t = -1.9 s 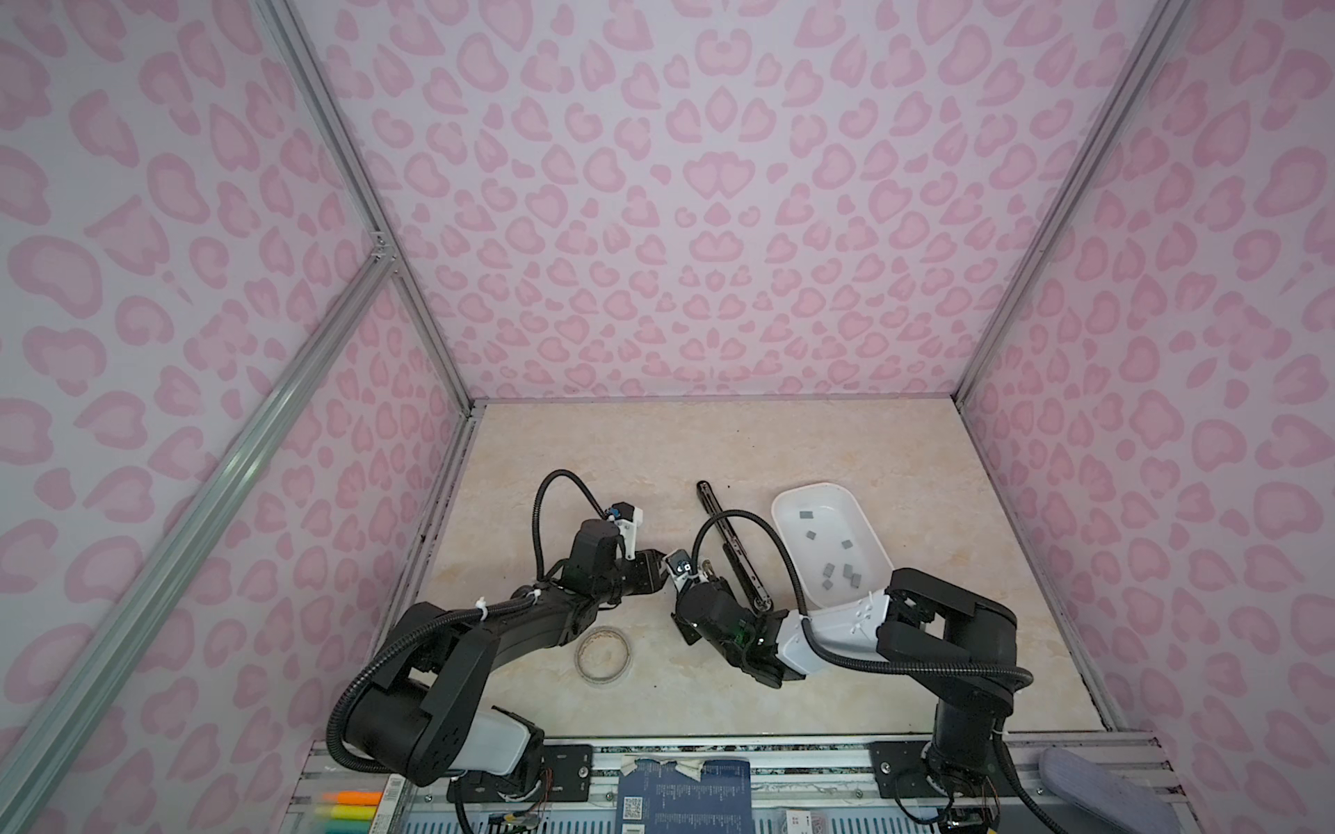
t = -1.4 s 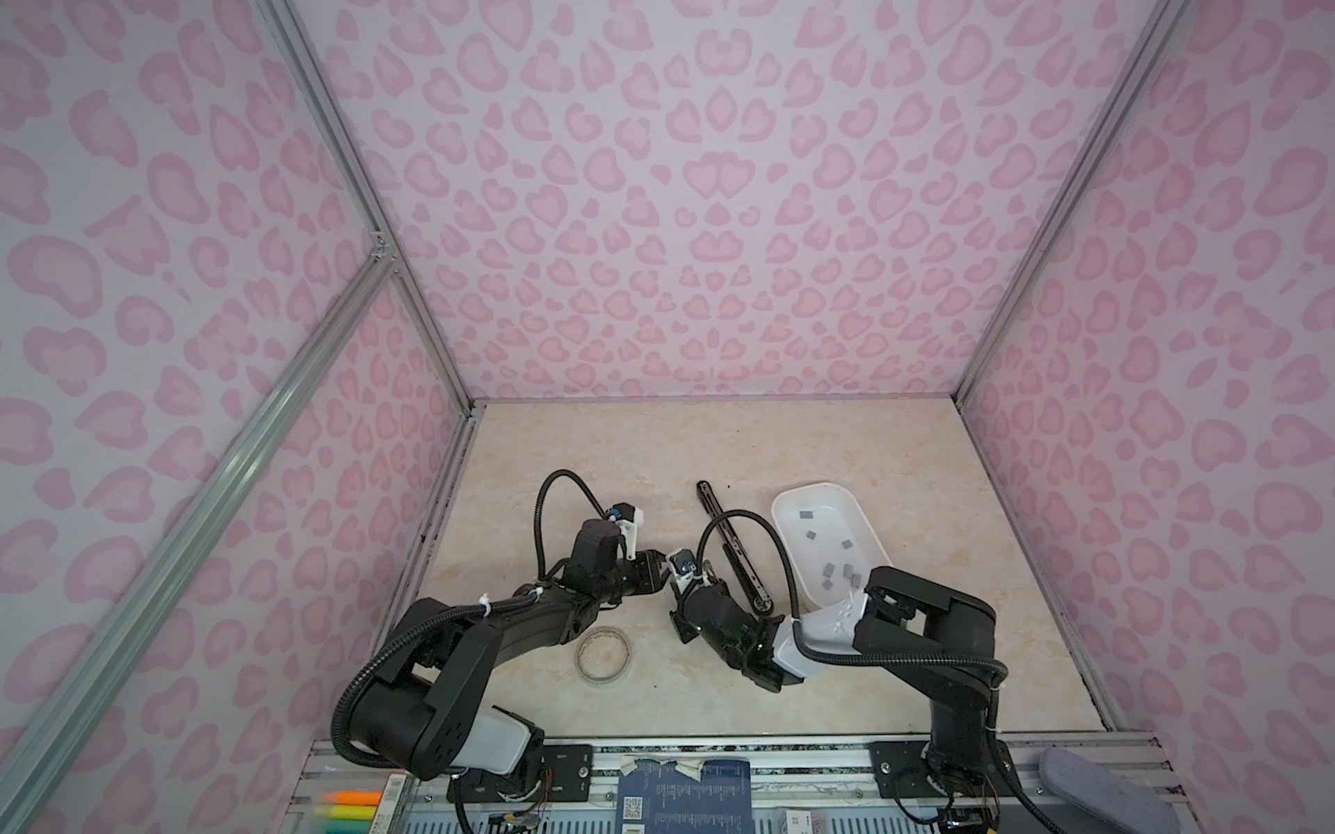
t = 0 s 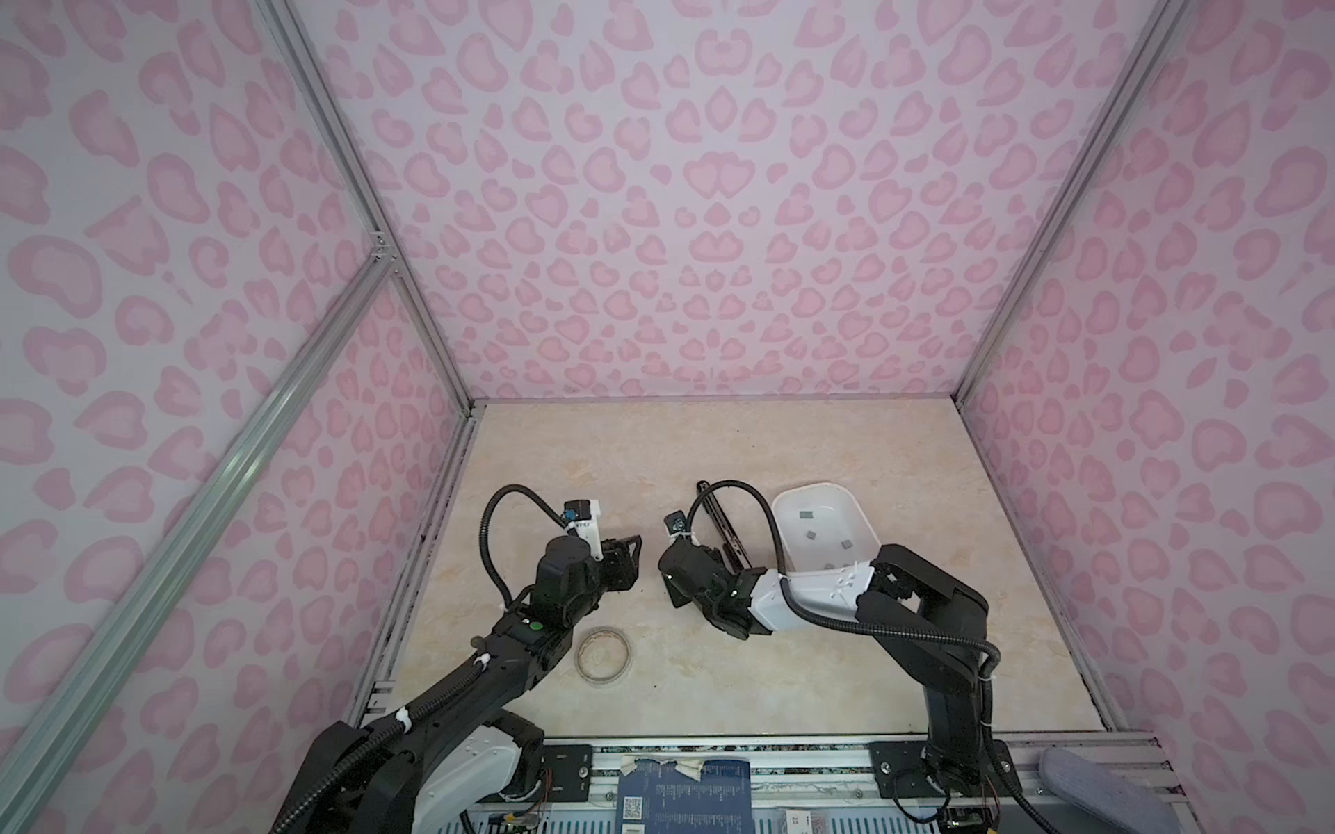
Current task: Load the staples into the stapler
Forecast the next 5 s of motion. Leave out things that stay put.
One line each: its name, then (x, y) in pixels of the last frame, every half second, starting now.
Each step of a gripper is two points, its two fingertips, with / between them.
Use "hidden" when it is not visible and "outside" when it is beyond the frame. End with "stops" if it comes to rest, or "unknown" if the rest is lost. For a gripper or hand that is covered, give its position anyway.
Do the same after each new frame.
robot's left gripper: (617, 541)/(641, 539) (622, 539)/(645, 537) (621, 536)/(644, 534) (618, 537)/(641, 535) (617, 539)/(640, 537) (618, 539)/(645, 538) (631, 540)/(669, 546) (634, 539)/(673, 548) (652, 547)/(682, 551) (663, 540)/(696, 548) (674, 547)/(704, 559)
robot's right gripper: (674, 561)/(682, 558) (681, 560)/(689, 557) (686, 556)/(693, 553) (680, 570)/(685, 567) (676, 584)/(682, 582) (696, 590)/(716, 582) (702, 612)/(734, 597) (708, 603)/(721, 597) (713, 620)/(724, 613) stops

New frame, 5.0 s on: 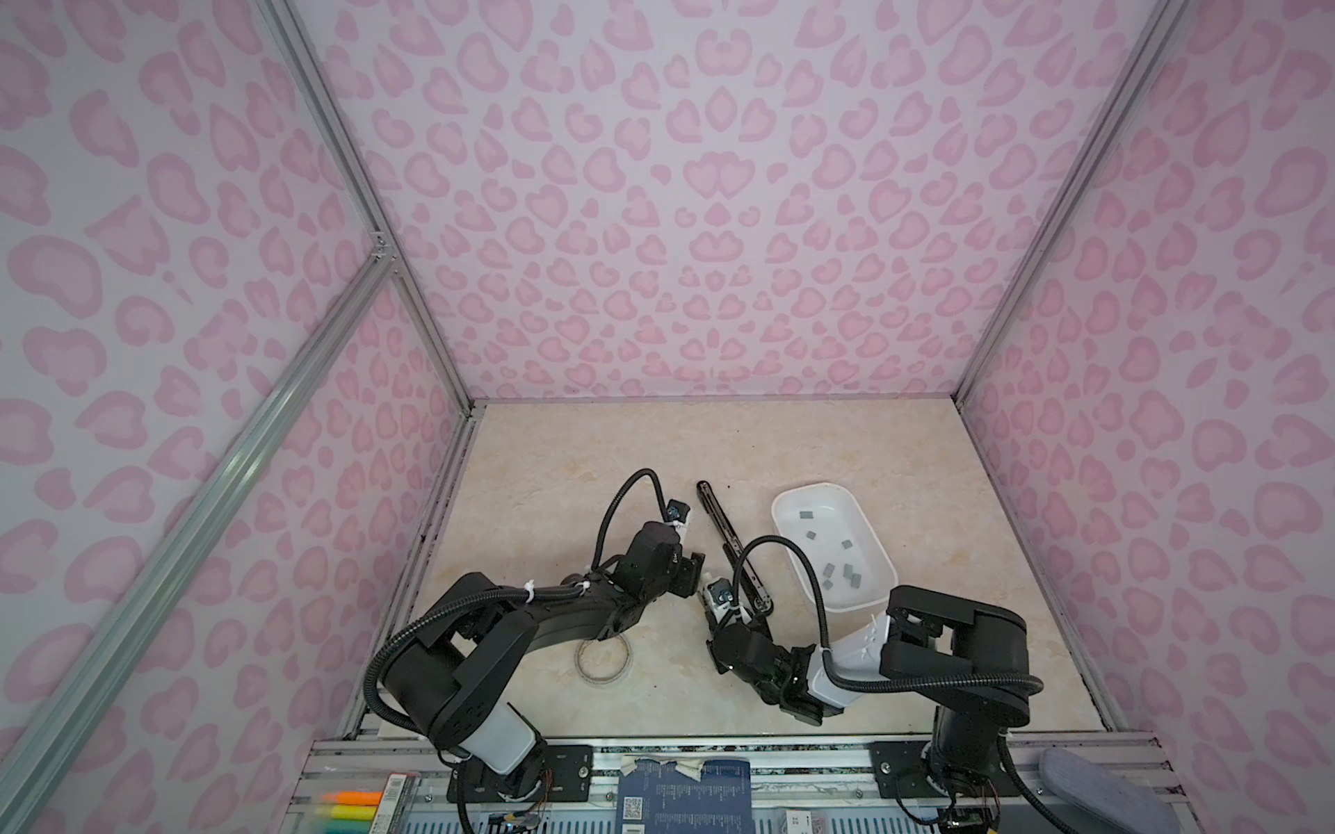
robot's left gripper: (674, 547)/(705, 559) (686, 558)/(714, 574) (682, 555)/(710, 571) (680, 554)/(708, 571) (679, 553)/(707, 570) (680, 553)/(707, 570) (671, 543)/(701, 559) (645, 520)/(684, 522) (665, 519)/(700, 518) (685, 525)/(716, 520) (712, 530)/(739, 521)
robot's right gripper: (709, 615)/(720, 609) (709, 617)/(723, 609) (715, 614)/(730, 604) (713, 598)/(720, 594) (709, 599)/(714, 596) (708, 598)/(716, 594) (718, 602)/(739, 591) (755, 584)/(778, 576) (748, 587)/(772, 578) (751, 588)/(761, 584) (749, 587)/(756, 585)

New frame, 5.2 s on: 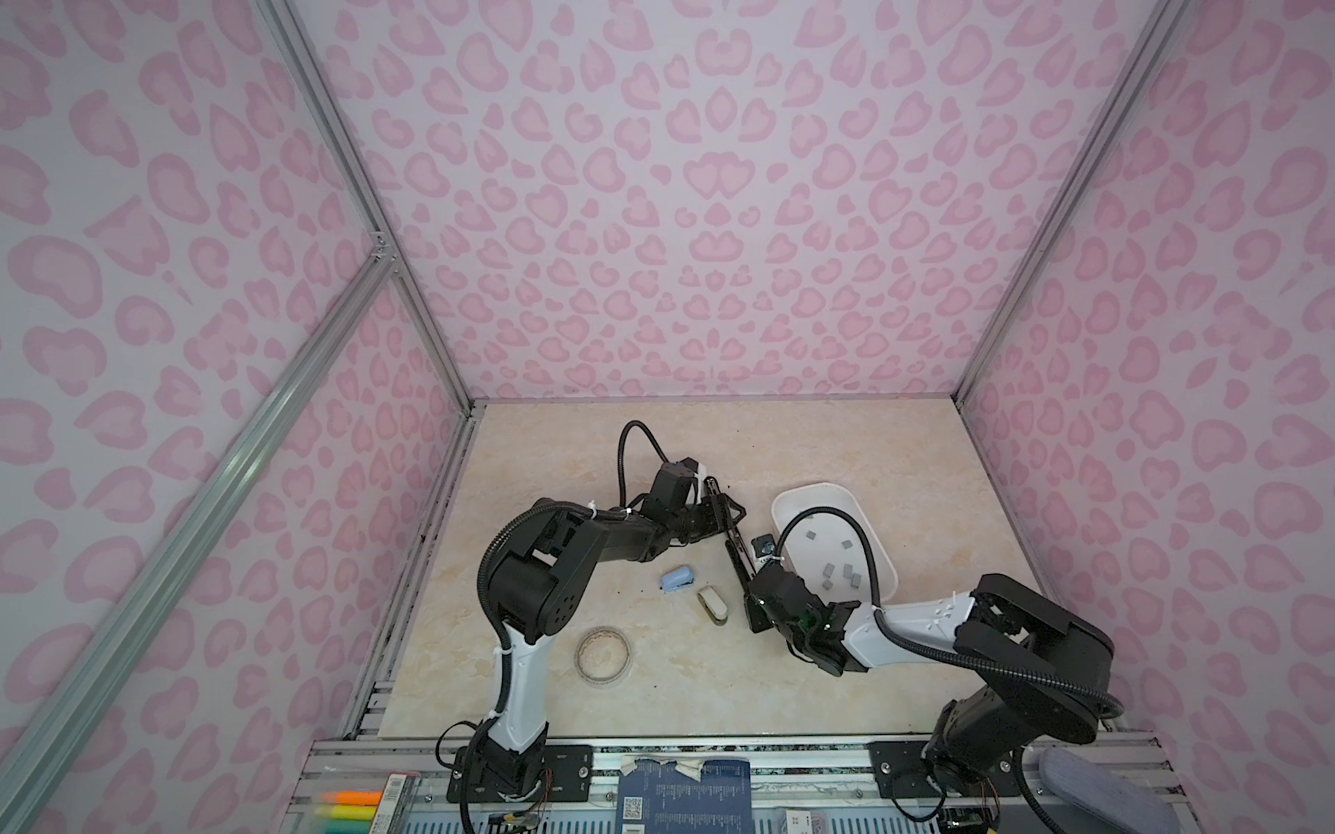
long black stapler: (736, 546) (730, 546) (734, 553) (739, 560) (744, 568) (746, 574) stops
robot's left gripper: (721, 522)/(746, 513) (701, 503)/(722, 492) (719, 491)/(736, 487) (734, 510)/(757, 518) (738, 517)/(763, 530) (741, 523)/(765, 538) (748, 536)/(772, 558) (746, 547)/(772, 576) (747, 554)/(774, 590) stops
robot's right gripper: (749, 586)/(756, 584) (742, 590)/(749, 588) (741, 589)/(748, 586) (748, 592)/(757, 588) (750, 597)/(766, 589) (757, 599)/(764, 595) (756, 605)/(765, 600) (756, 605)/(766, 599) (757, 606)/(770, 598) (766, 603)/(783, 594) (771, 603)/(779, 598)

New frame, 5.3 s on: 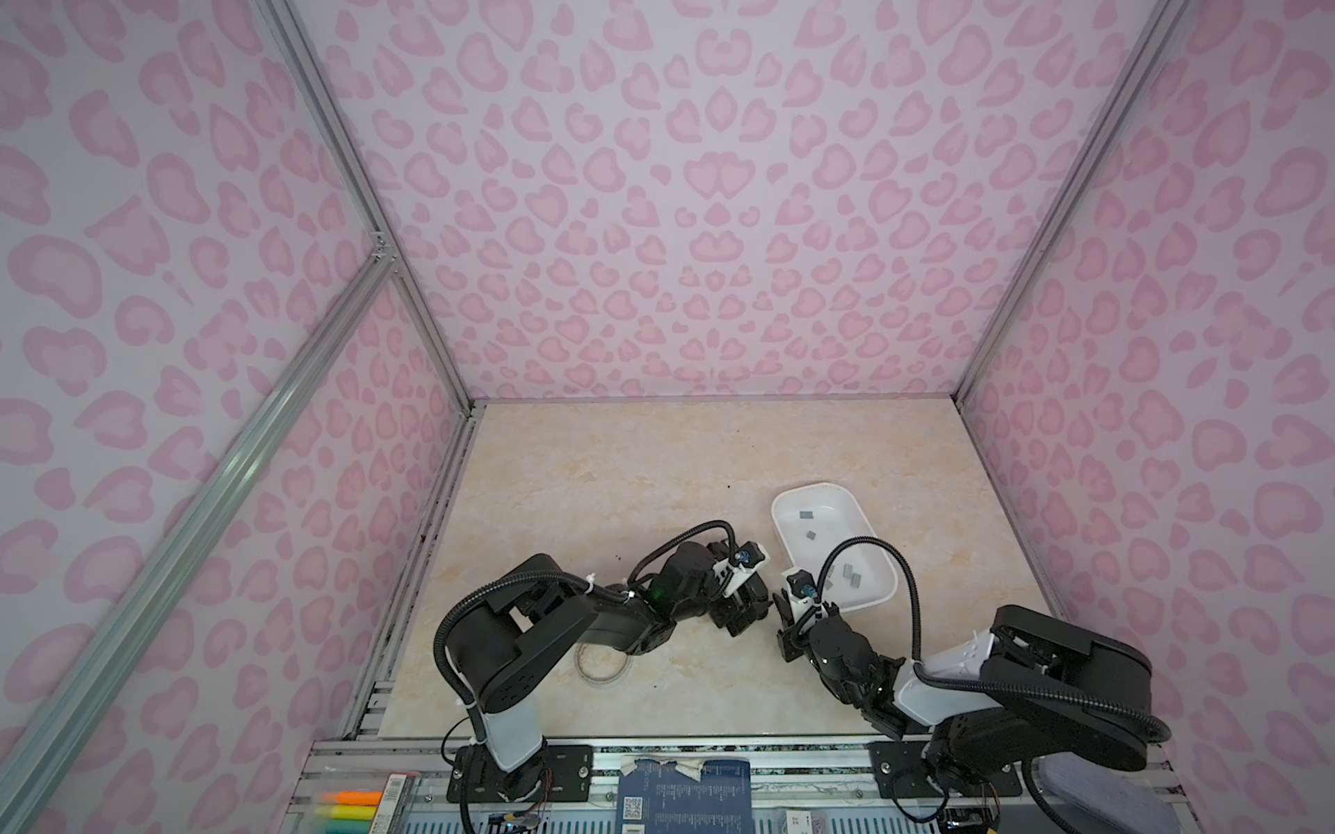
robot's left gripper: (744, 559)/(771, 606) (747, 562)/(776, 606) (697, 531)/(741, 562) (643, 519)/(694, 533) (636, 520)/(687, 532) (634, 519)/(685, 531) (563, 504)/(622, 502) (471, 543)/(521, 516) (483, 519)/(533, 500) (499, 521)/(551, 510) (501, 518)/(552, 507)
robot's right gripper: (774, 597)/(782, 593) (778, 585)/(786, 581) (760, 572)/(768, 569) (753, 584)/(758, 581) (753, 584)/(757, 583) (742, 558)/(762, 552) (874, 470)/(937, 489) (942, 527)/(1000, 552) (906, 514)/(960, 529) (884, 504)/(936, 511) (880, 504)/(933, 510)

